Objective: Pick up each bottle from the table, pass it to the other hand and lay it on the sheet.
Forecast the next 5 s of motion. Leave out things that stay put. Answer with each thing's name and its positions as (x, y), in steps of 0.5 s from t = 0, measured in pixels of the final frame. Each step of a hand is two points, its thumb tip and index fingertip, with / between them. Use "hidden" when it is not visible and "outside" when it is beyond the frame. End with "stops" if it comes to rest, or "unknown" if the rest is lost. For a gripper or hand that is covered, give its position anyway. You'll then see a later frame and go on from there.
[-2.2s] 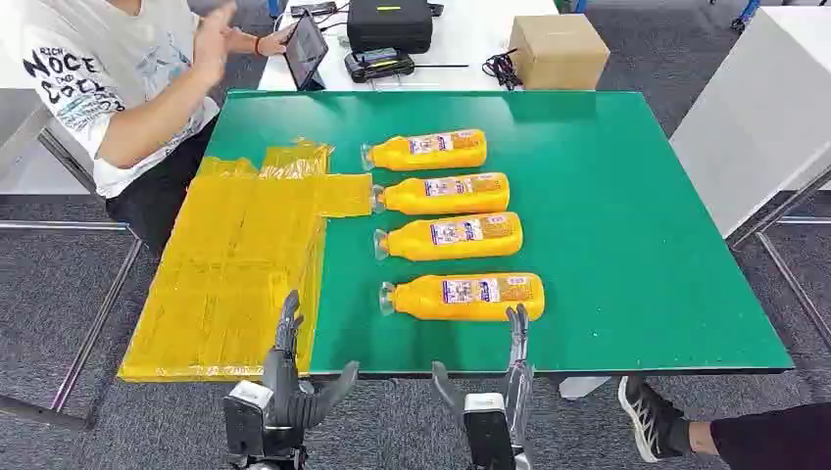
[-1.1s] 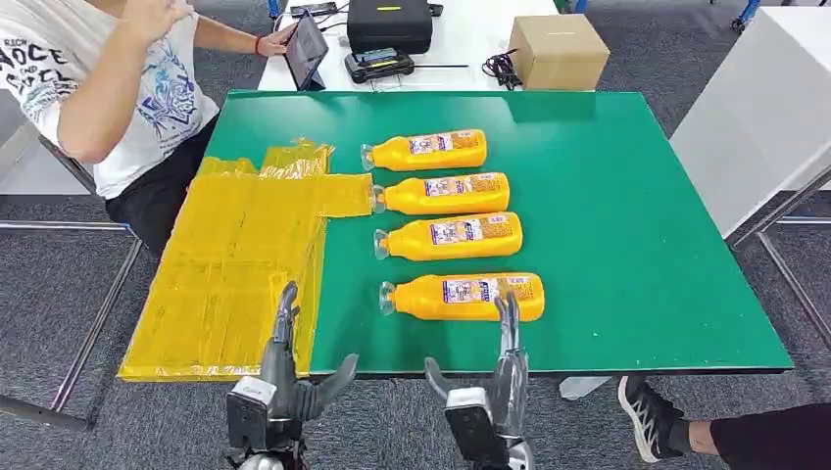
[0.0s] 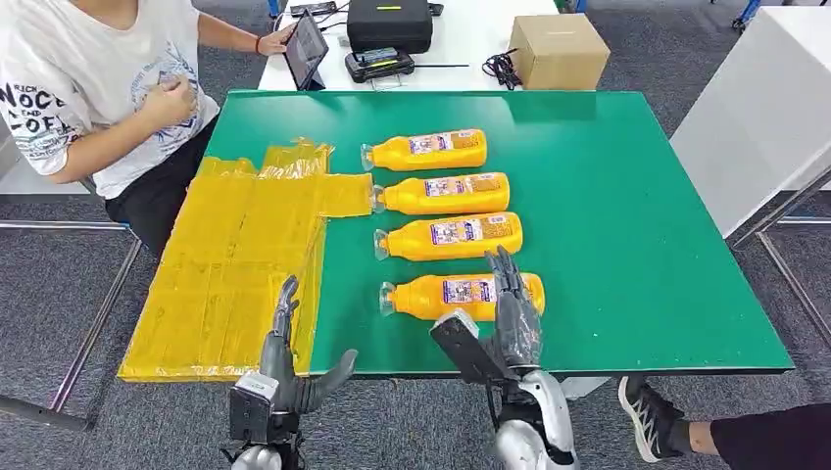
left robot hand: (352, 351)/(293, 277) (354, 352)/(299, 277) (356, 353)/(304, 278) (358, 353)/(307, 279) (362, 351)/(315, 277) (370, 351)/(324, 278) (372, 352)/(327, 279) stops
right robot hand: (448, 319)/(501, 247) (463, 315)/(507, 245) (472, 311)/(508, 242) (468, 308)/(498, 235) (465, 307)/(477, 233) (473, 310)/(470, 243) (484, 312)/(475, 249) (496, 315)/(482, 253) (508, 318)/(490, 257) (500, 325)/(484, 261) (490, 319)/(476, 259)
human hand on the left: (180, 81)/(190, 87) (182, 81)/(193, 88) (184, 83)/(196, 89) (187, 86)/(198, 91) (190, 85)/(200, 90) (191, 86)/(201, 92) (192, 87)/(202, 94) (192, 88)/(203, 95) (193, 89)/(204, 97) (194, 92)/(206, 100) (208, 102)/(216, 112)

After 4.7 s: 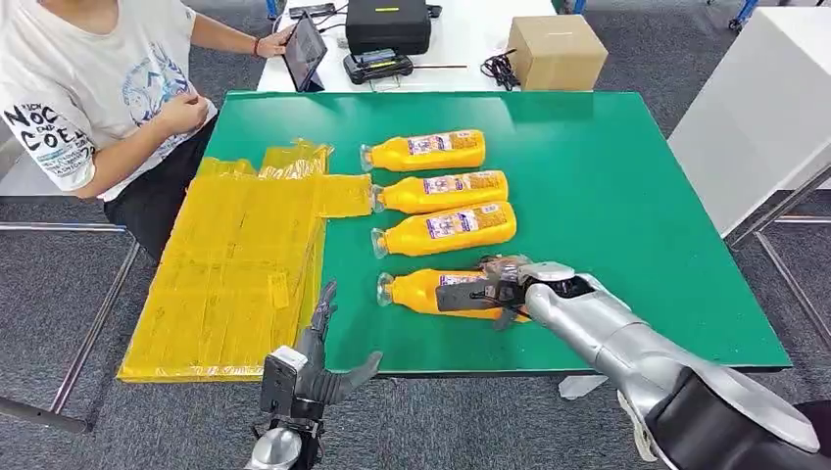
orange detergent bottle: (457, 293) (449, 285) (438, 271) (444, 251) (457, 268) (426, 293) (373, 318) (341, 339) stops
left robot hand: (378, 353)/(332, 282) (378, 354)/(332, 283) (374, 356)/(328, 285) (367, 358)/(319, 287) (380, 365)/(342, 279) (382, 365)/(344, 279) (376, 361)/(333, 283) (366, 353)/(333, 270) (361, 348)/(344, 284) stops
right robot hand: (497, 327)/(482, 262) (487, 315)/(474, 258) (470, 308)/(470, 250) (443, 296)/(477, 236) (441, 312)/(490, 255) (415, 335)/(459, 280) (375, 361)/(406, 305) (348, 377)/(370, 327) (346, 379)/(367, 330) (344, 380)/(364, 330) (341, 380)/(358, 318)
human hand on the left: (195, 93)/(206, 101) (214, 106)/(221, 117) stops

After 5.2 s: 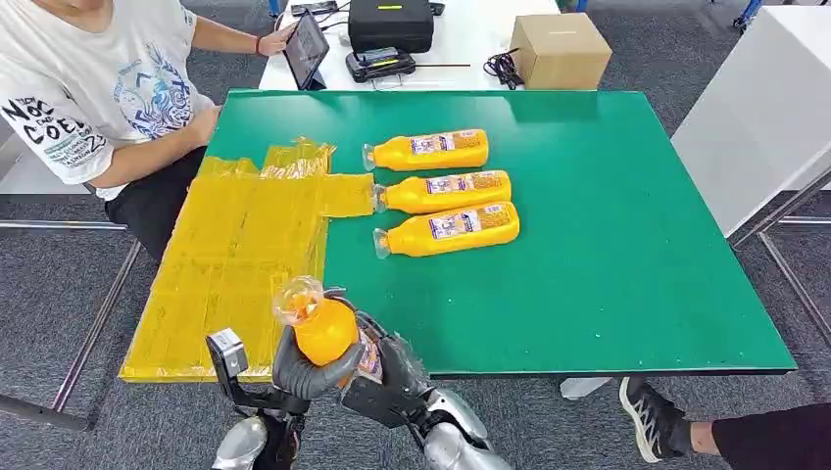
orange detergent bottle: (336, 336) (281, 266) (251, 239) (224, 260) (210, 276) (209, 281) (209, 284) (210, 288) (210, 287) (210, 283) (253, 154)
orange detergent bottle: (449, 230) (449, 230) (450, 231) (464, 262) (473, 286) (475, 291) stops
left robot hand: (361, 345)/(343, 291) (316, 267)/(265, 232) (289, 249)/(263, 204) (265, 279)/(271, 228) (254, 296)/(263, 245) (256, 302)/(264, 244) (258, 310)/(266, 242) (264, 308)/(273, 243) (258, 273)/(240, 215) (236, 216)/(153, 153) (239, 261)/(162, 221)
right robot hand: (340, 379)/(356, 312) (399, 341)/(413, 252) (432, 325)/(444, 214) (432, 325)/(431, 206) (424, 325)/(413, 210) (418, 325)/(401, 215) (413, 324)/(393, 219) (408, 320)/(389, 222) (405, 318)/(389, 226) (400, 317)/(391, 229) (395, 326)/(436, 241)
human hand on the left: (217, 108)/(223, 119) (217, 108)/(223, 119) (216, 112)/(222, 123) (213, 123)/(218, 134) (212, 128)/(216, 139) (213, 128)/(217, 138) (207, 123)/(213, 132) (171, 132)/(180, 142) (142, 189)/(147, 203) (145, 264)/(144, 288) (203, 151)/(218, 138)
human hand on the right: (295, 26)/(288, 48) (264, 10)/(272, 14) (320, 148)/(342, 152) (378, 274)/(400, 284) (349, 259)/(368, 270) (285, 202)/(306, 212) (175, 94)/(188, 107) (158, 86)/(157, 100) (198, 129)/(201, 144) stops

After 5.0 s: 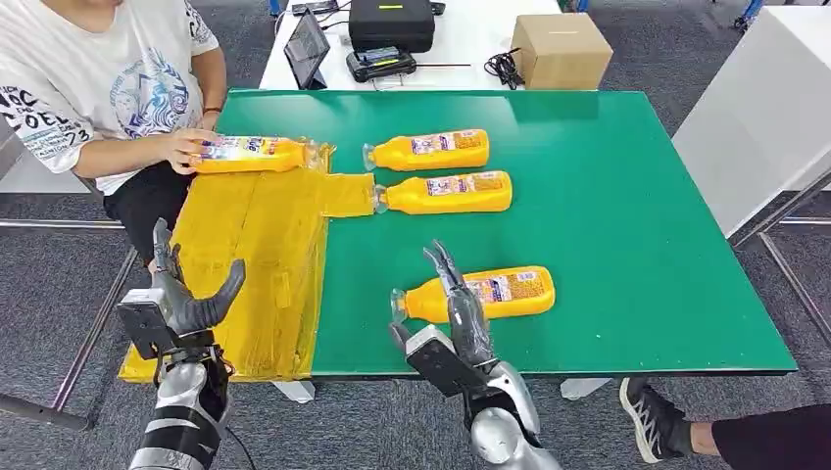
left robot hand: (239, 261)/(162, 221) (273, 314)/(200, 267) (288, 319)/(220, 269) (304, 324)/(241, 271) (315, 326)/(256, 272) (321, 324)/(263, 271) (326, 323)/(269, 271) (331, 322)/(275, 270) (332, 322)/(277, 270) (339, 323)/(286, 269) (343, 326)/(290, 269)
right robot hand: (395, 326)/(436, 241) (460, 316)/(501, 236) (472, 316)/(498, 238) (484, 316)/(494, 239) (489, 312)/(490, 236) (489, 303)/(485, 228) (499, 299)/(488, 228) (508, 295)/(490, 227) (506, 299)/(487, 229) (500, 314)/(473, 249) (492, 328)/(464, 265)
human hand on the left: (203, 151)/(218, 138) (165, 158)/(165, 178) (167, 191)/(162, 218) (169, 223)/(160, 258) (170, 242)/(158, 282) (170, 240)/(157, 281) (171, 240)/(158, 279) (172, 239)/(160, 277) (173, 238)/(160, 277) (173, 239)/(160, 275) (170, 243)/(157, 283)
human hand on the right: (200, 129)/(204, 142) (200, 129)/(205, 140) (200, 127)/(206, 139) (201, 126)/(206, 138) (201, 125)/(206, 138) (201, 125)/(206, 138) (201, 125)/(206, 138) (201, 125)/(206, 138) (201, 123)/(206, 136) (183, 51)/(184, 65) (322, 149)/(338, 161)

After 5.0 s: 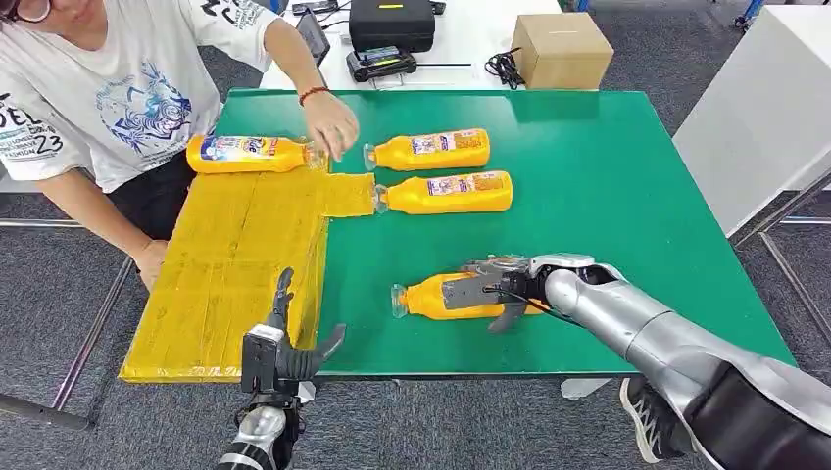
orange detergent bottle: (475, 295) (478, 298) (480, 301) (463, 281) (456, 247) (477, 213) (466, 232) (396, 292) (357, 321) (351, 318) (344, 319)
orange detergent bottle: (445, 193) (445, 193) (445, 193) (445, 193) (448, 223) (459, 283) (467, 309) stops
left robot hand: (343, 326)/(290, 269) (342, 326)/(289, 270) (341, 326)/(288, 271) (341, 329)/(287, 273) (335, 329)/(279, 273) (328, 324)/(269, 269) (338, 326)/(285, 265) (369, 336)/(332, 261) (377, 340)/(355, 258) (373, 339)/(348, 256) (367, 331)/(352, 262)
right robot hand: (492, 328)/(464, 265) (497, 328)/(471, 267) (503, 328)/(478, 270) (488, 311)/(470, 256) (466, 282)/(474, 225) (460, 251)/(506, 196) (452, 272)/(494, 217) (405, 339)/(420, 268) (373, 370)/(383, 297) (367, 366)/(377, 295) (364, 366)/(370, 295)
human hand on the left: (170, 243)/(157, 283) (169, 244)/(156, 286) (168, 245)/(154, 288) (168, 245)/(154, 288) (168, 245)/(154, 288) (166, 248)/(153, 291) (167, 248)/(154, 290) (171, 238)/(159, 276) (173, 235)/(161, 270) (171, 239)/(160, 273) (171, 238)/(162, 265)
human hand on the right: (322, 149)/(338, 161) (341, 170)/(360, 182) (361, 191)/(382, 203) (364, 192)/(384, 204) (367, 221)/(383, 234) (374, 286)/(389, 293) (342, 261)/(360, 261) (240, 113)/(256, 116) (214, 96)/(226, 106) (213, 92)/(225, 101) (191, 100)/(199, 108)

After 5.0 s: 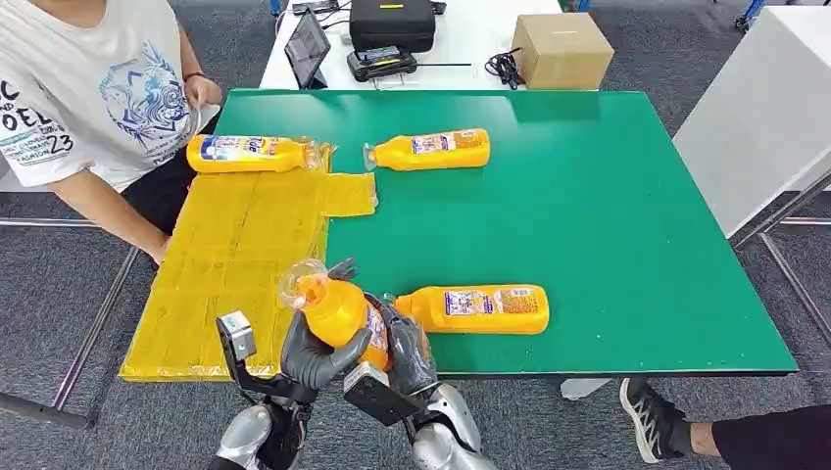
orange detergent bottle: (344, 319) (339, 318) (321, 304) (295, 279) (261, 248) (219, 234) (214, 245) (227, 270) (232, 275) (236, 280) (240, 286)
left robot hand: (367, 331)/(352, 262) (363, 330)/(345, 268) (347, 311)/(323, 254) (324, 283)/(294, 227) (302, 268)/(283, 202) (257, 265)/(274, 201) (255, 274)/(269, 216) (266, 293)/(277, 243) (272, 296)/(277, 243) (278, 299)/(278, 243) (284, 302)/(279, 243)
right robot hand: (364, 366)/(370, 295) (357, 367)/(365, 298) (361, 351)/(383, 270) (374, 327)/(411, 229) (401, 317)/(420, 209) (386, 301)/(387, 205) (380, 321)/(383, 205) (375, 325)/(373, 210) (368, 327)/(364, 216) (361, 329)/(355, 222) (355, 331)/(347, 227)
human hand on the right: (191, 100)/(199, 108) (199, 117)/(205, 127) (203, 123)/(208, 135) (203, 123)/(208, 135) (203, 123)/(208, 136) (203, 123)/(208, 136) (206, 86)/(214, 97) (362, 308)/(390, 317) (292, 226)/(309, 235) (222, 144)/(228, 154) (152, 62)/(147, 73)

